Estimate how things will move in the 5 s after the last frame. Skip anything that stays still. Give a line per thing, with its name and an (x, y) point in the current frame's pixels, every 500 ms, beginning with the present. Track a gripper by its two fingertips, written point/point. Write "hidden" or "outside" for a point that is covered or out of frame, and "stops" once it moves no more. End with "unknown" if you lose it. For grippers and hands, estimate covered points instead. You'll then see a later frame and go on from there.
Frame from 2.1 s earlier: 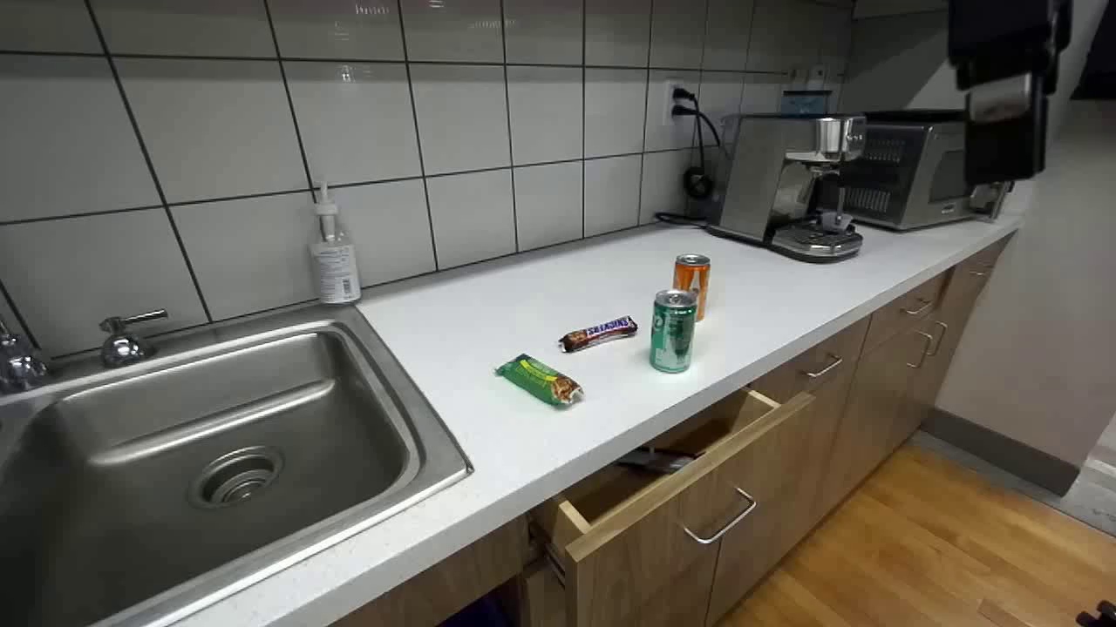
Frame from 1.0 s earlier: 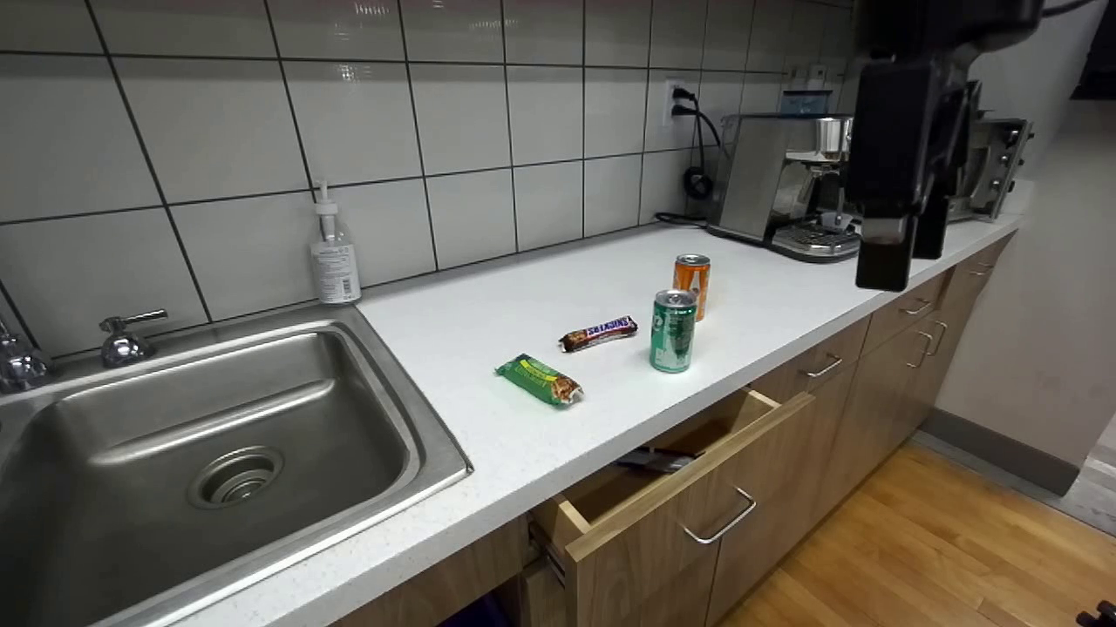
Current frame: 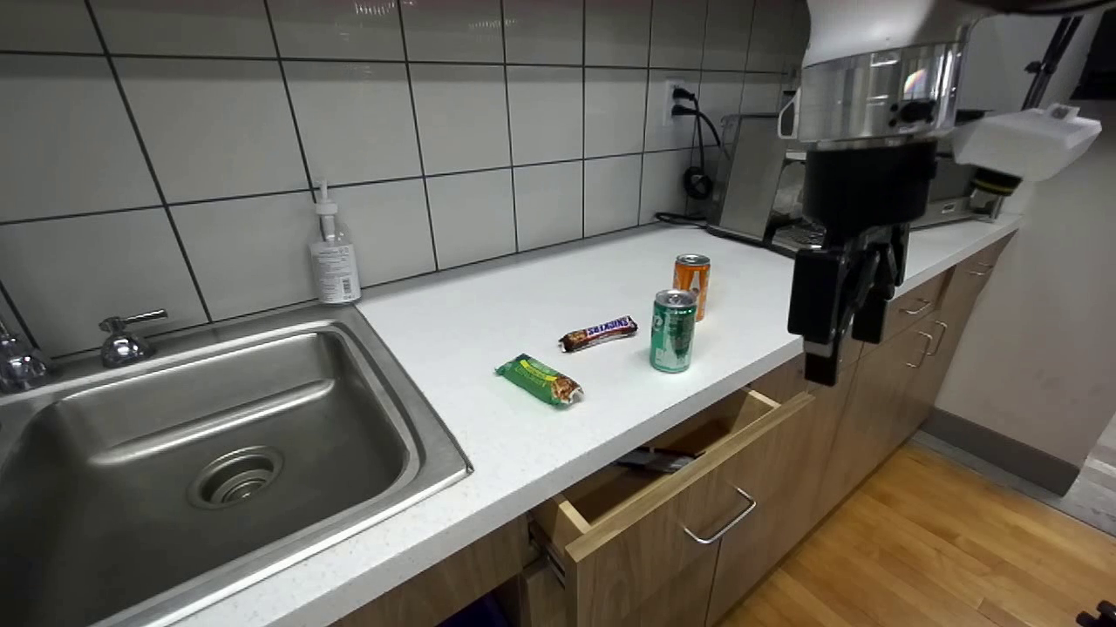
gripper: (860, 339)/(823, 379) (858, 344)/(821, 383) (851, 353)/(810, 393) (795, 393)/(752, 434) (757, 411)/(713, 449) (734, 421)/(690, 458) (716, 433)/(672, 469) (697, 428)/(654, 462) (683, 429)/(639, 463) (691, 441)/(647, 476) (699, 449)/(653, 482)

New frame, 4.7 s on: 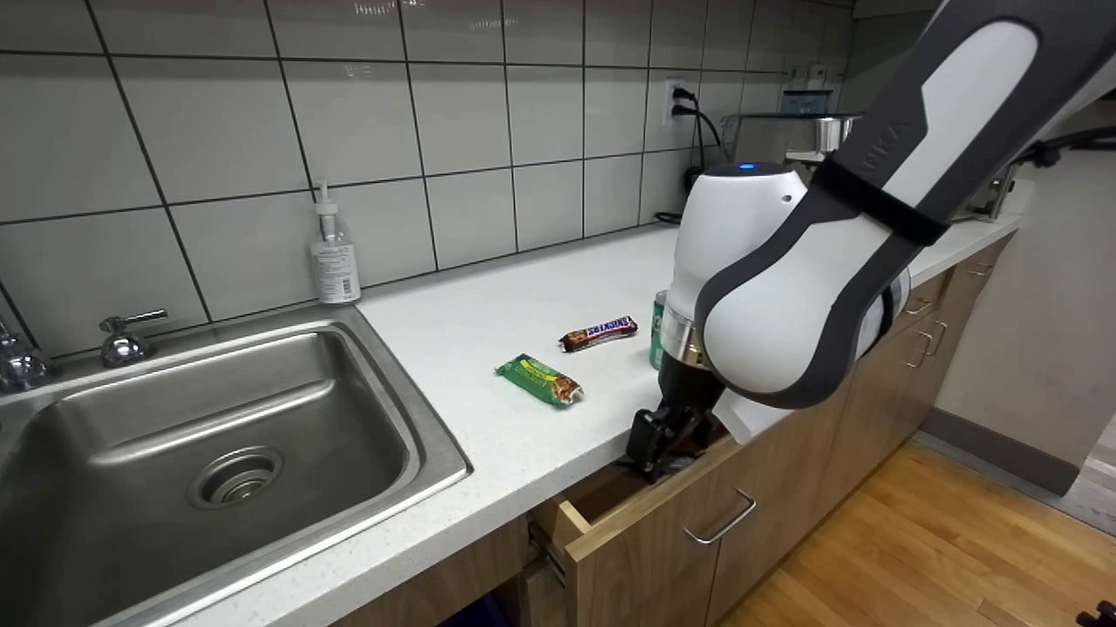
wooden drawer with metal handle: (677, 496) (677, 496) (677, 497) (680, 498) (684, 501) (695, 506) (709, 511) (723, 517) (729, 520) stops
black wrapped snack bar: (650, 458) (650, 458) (651, 459) (654, 462) (659, 466) (676, 479) (695, 495) (715, 511) (726, 519) stops
gripper: (695, 444)/(650, 478) (700, 452)/(654, 485) (702, 451)/(653, 483) (706, 455)/(657, 487) (709, 460)/(660, 494) (720, 470)/(671, 507) (746, 490)/(696, 529) (779, 520)/(725, 563) (797, 537)/(740, 582) (808, 524)/(750, 570) (800, 464)/(738, 502)

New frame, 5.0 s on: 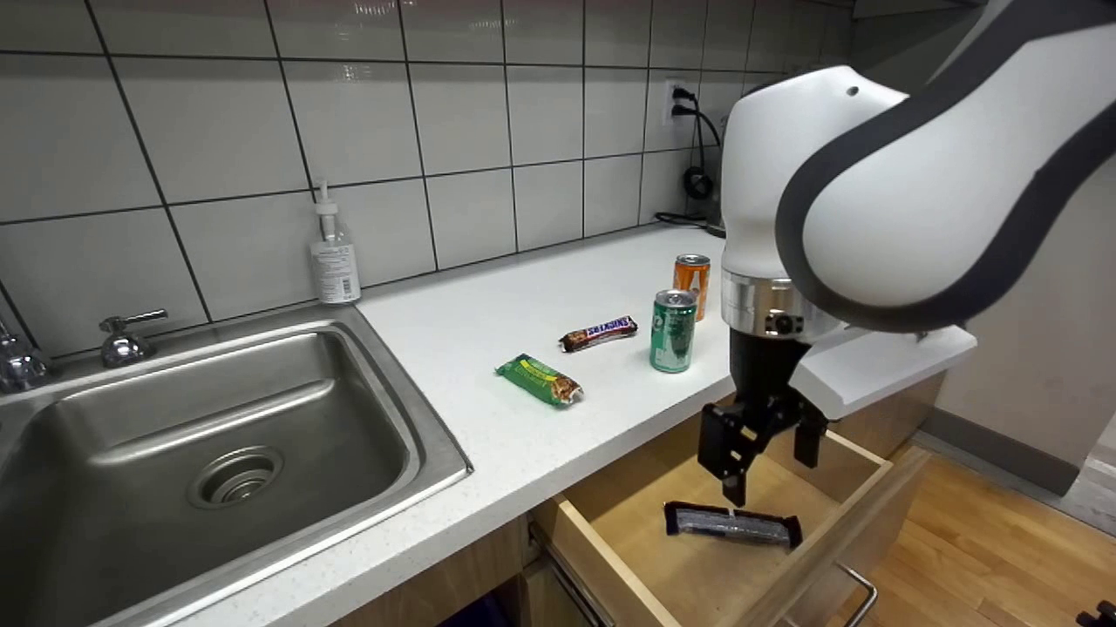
gripper: (800, 464)/(738, 502) (789, 396)/(725, 424) (776, 338)/(711, 356) (756, 313)/(694, 328) (755, 318)/(693, 333) (745, 316)/(682, 330) (725, 314)/(661, 324) (713, 309)/(651, 316) stops

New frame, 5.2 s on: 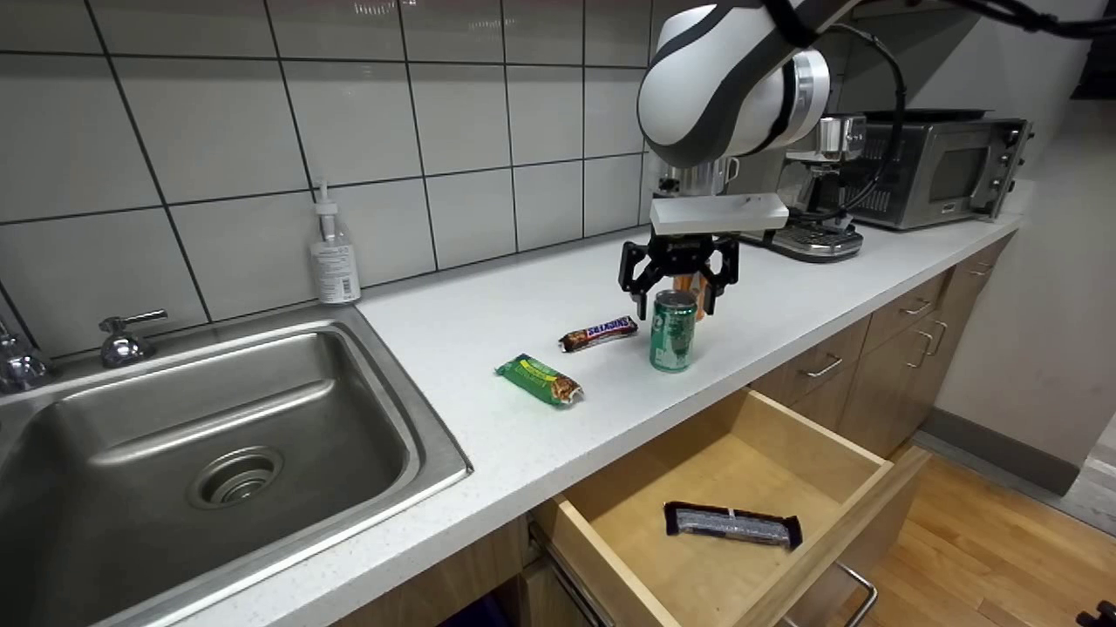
green soda can: (673, 331) (673, 331) (677, 333) (683, 338) (681, 349) (673, 364) (666, 378) (670, 391) (673, 401) (678, 412) (677, 432)
gripper: (706, 311)/(645, 318) (696, 318)/(655, 323) (699, 320)/(658, 324) (708, 321)/(667, 326) (700, 329)/(657, 335) (691, 344)/(646, 352) (689, 360)/(643, 371) (691, 370)/(646, 384) (696, 381)/(650, 394) (700, 392)/(655, 407) (697, 410)/(654, 429)

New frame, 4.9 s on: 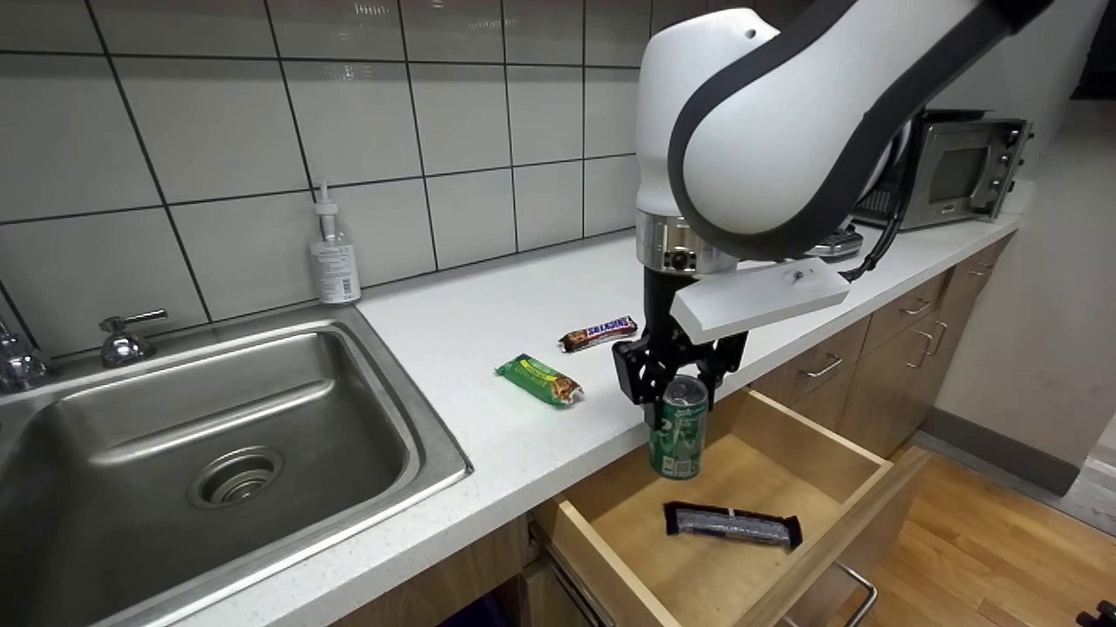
green soda can: (680, 427) (669, 448) (657, 475) (649, 498) (644, 506) stops
gripper: (699, 405)/(656, 424) (689, 425)/(645, 444) (678, 452)/(636, 474) (668, 476)/(628, 501) (662, 482)/(625, 509) (656, 480)/(621, 507) (654, 482)/(620, 509) (658, 489)/(624, 516) (657, 486)/(624, 512) (656, 485)/(623, 511) (665, 468)/(615, 506)

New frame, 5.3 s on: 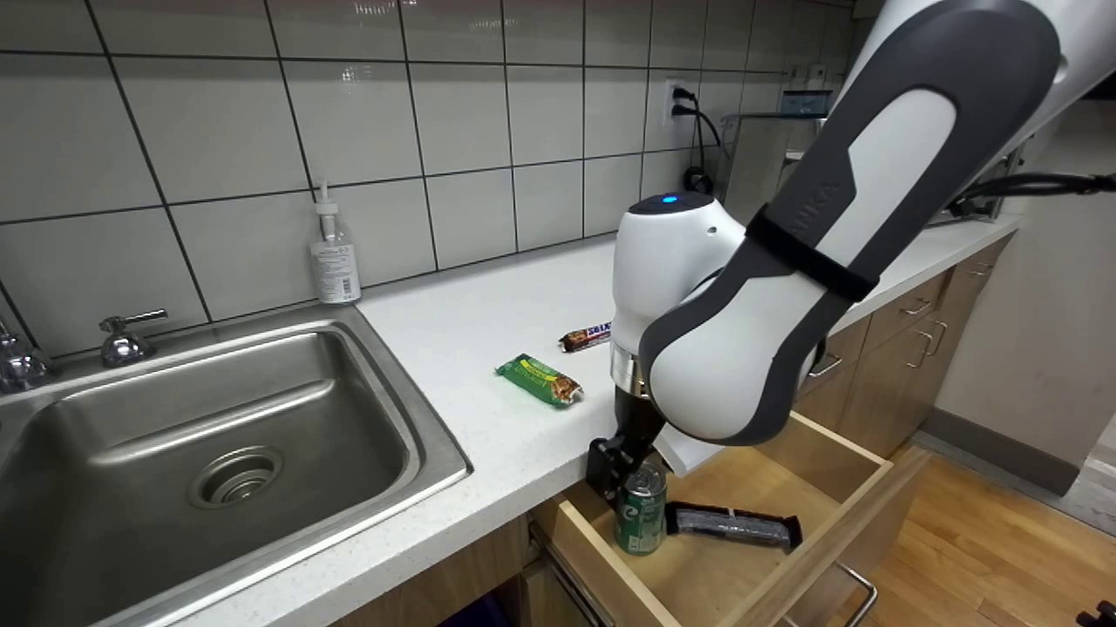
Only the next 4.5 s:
gripper: (665, 467)/(615, 504) (668, 463)/(617, 499) (669, 459)/(616, 492) (680, 446)/(624, 478) (697, 423)/(635, 447) (719, 382)/(653, 393) (728, 347)/(661, 349) (734, 312)/(668, 307) (735, 295)/(672, 286) (725, 289)/(666, 278)

